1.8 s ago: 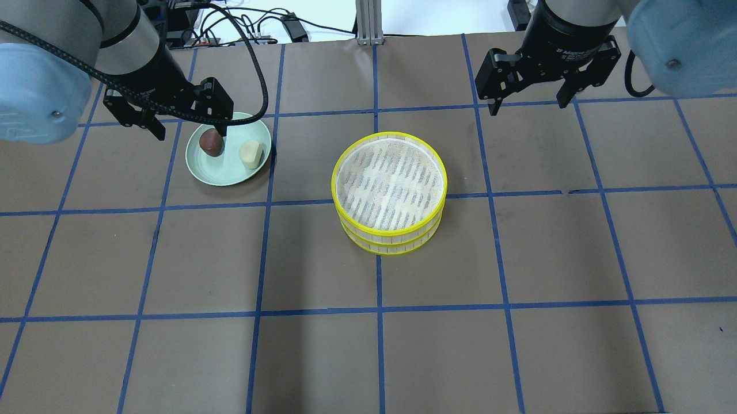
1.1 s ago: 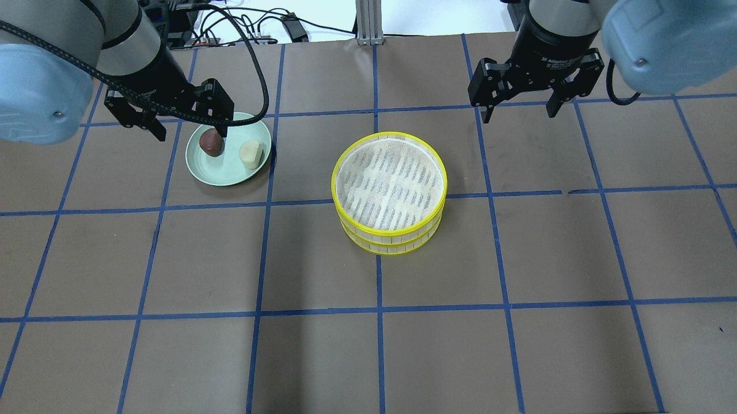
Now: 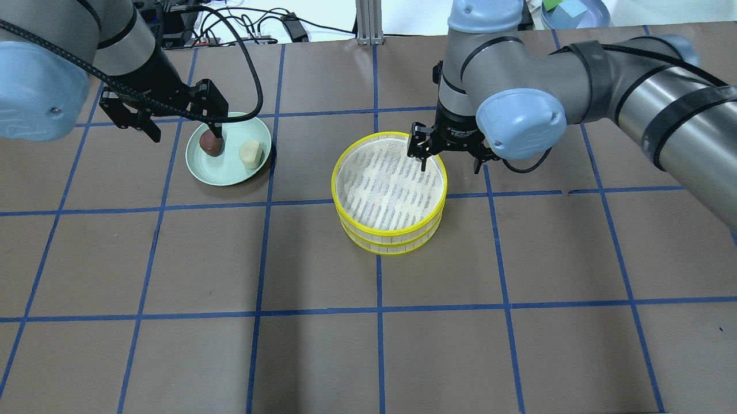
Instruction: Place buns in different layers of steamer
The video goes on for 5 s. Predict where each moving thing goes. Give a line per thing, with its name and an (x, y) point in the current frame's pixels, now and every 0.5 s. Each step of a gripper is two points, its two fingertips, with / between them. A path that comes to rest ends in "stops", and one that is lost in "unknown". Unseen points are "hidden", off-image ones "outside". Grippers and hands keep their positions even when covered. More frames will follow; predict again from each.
yellow-rimmed steamer layer: (389, 189) (389, 189) (391, 175) (394, 159) (460, 162) (528, 166) (563, 169) stops
white bun: (250, 153) (250, 153) (250, 153) (250, 153) (250, 153) (250, 153) (250, 153) (250, 153) (250, 152) (260, 136) (279, 121)
robot's left gripper: (170, 137)/(224, 133) (172, 138)/(226, 133) (180, 137)/(232, 132) (199, 117)/(244, 118) (209, 113)/(248, 118) (231, 125)/(263, 127) (241, 136)/(269, 138) (242, 142)/(269, 143) (252, 144)/(259, 144) (251, 124)/(255, 124) (296, 113)/(299, 113)
robot's right gripper: (428, 164)/(476, 167) (427, 180)/(468, 181) (443, 183)/(451, 183) (456, 156)/(461, 156) (539, 133)/(543, 132) (609, 135)/(613, 133) (616, 143)/(620, 141) stops

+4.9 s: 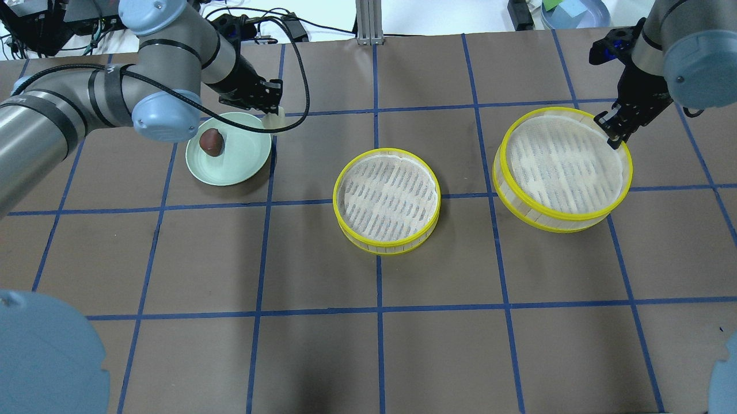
yellow-rimmed steamer layer: (562, 170) (561, 170) (561, 170) (560, 170) (542, 170) (504, 171) (431, 177) (391, 183) stops
white bun: (273, 118) (330, 147) (371, 173) (382, 193) (394, 188) (402, 185) hidden hidden hidden hidden hidden
robot's left gripper: (289, 112)/(292, 111) (350, 136)/(354, 135) (376, 163)/(379, 162) (374, 171)/(388, 169) (352, 158)/(390, 151) (286, 118)/(328, 123) (201, 95)/(243, 105) (193, 107)/(232, 115) (199, 124)/(235, 127) (200, 133)/(235, 131) (206, 138)/(239, 134)
robot's right gripper: (615, 143)/(618, 141) (614, 143)/(618, 141) (613, 143)/(617, 142) (613, 143)/(616, 142) (600, 149)/(604, 147) (544, 154)/(548, 153) (479, 167)/(483, 167) (448, 177)/(452, 177) stops

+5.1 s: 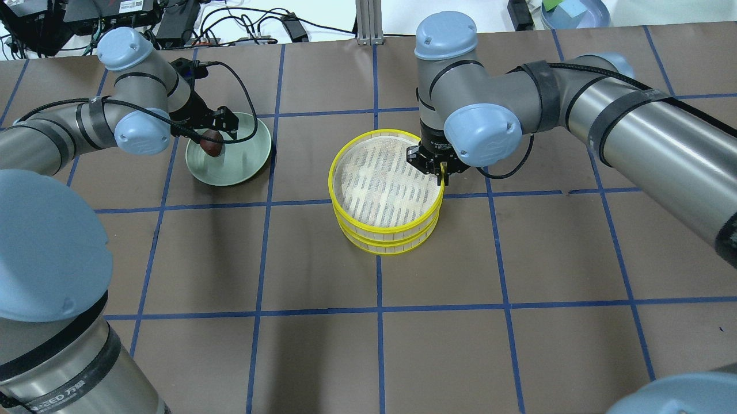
brown bun: (211, 141) (214, 141) (216, 136) (219, 129) (258, 110) (314, 130) (373, 154) (377, 173) (381, 183) stops
robot's left gripper: (208, 139)/(241, 134) (213, 141)/(243, 137) (223, 141)/(236, 139) (224, 127)/(230, 127) (258, 108)/(263, 107) (320, 109)/(325, 108) (376, 146)/(380, 145) (365, 166)/(388, 163) (327, 153)/(371, 146) (253, 126)/(299, 124) (177, 112)/(230, 111)
robot's right gripper: (444, 179)/(448, 178) (443, 180)/(446, 180) (441, 181)/(446, 181) (432, 167)/(463, 167) (440, 136)/(495, 140) (449, 124)/(512, 125) (484, 89)/(548, 94) (496, 90)/(560, 92) (497, 99)/(562, 99) stops

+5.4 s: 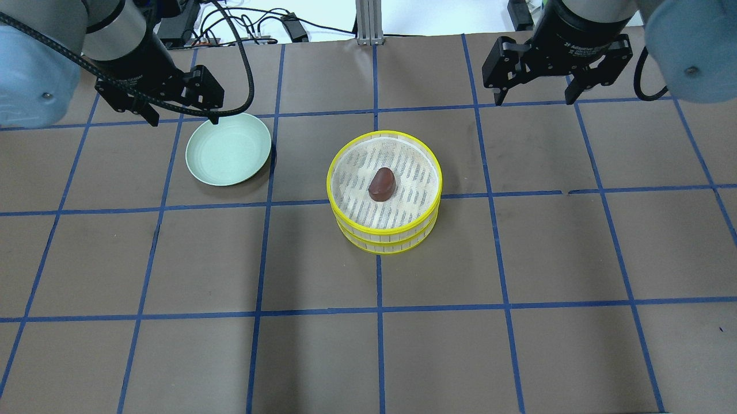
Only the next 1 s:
robot's left gripper: (168, 122)/(221, 120) (170, 140)/(224, 137) (183, 141)/(238, 141)

